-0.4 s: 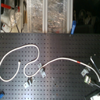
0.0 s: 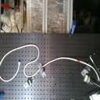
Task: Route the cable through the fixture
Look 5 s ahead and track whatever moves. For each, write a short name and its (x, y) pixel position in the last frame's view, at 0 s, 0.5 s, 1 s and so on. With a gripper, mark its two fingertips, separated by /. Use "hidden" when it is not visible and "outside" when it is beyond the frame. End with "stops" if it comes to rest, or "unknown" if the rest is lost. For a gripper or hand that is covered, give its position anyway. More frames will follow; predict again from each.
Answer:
white cable with red mark: (40, 64) (40, 63) (39, 62) (39, 61) (38, 61) (38, 60) (37, 59) stops
robot's right gripper: (96, 82)/(97, 82) (94, 76)/(95, 76) (93, 73)/(94, 73) (91, 66)/(92, 66) (88, 64)/(88, 63) (85, 63)/(86, 62) (79, 63)/(80, 62) (81, 66)/(82, 65) (82, 66)/(83, 66) (83, 64)/(84, 64) (82, 63)/(83, 62)

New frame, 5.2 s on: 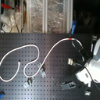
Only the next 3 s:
robot's right gripper: (82, 63)/(83, 62) (79, 61)/(80, 60) (80, 61)/(80, 61) (81, 62)/(82, 61) (79, 60)/(80, 59) (80, 59)/(81, 59) (81, 59)/(82, 58)

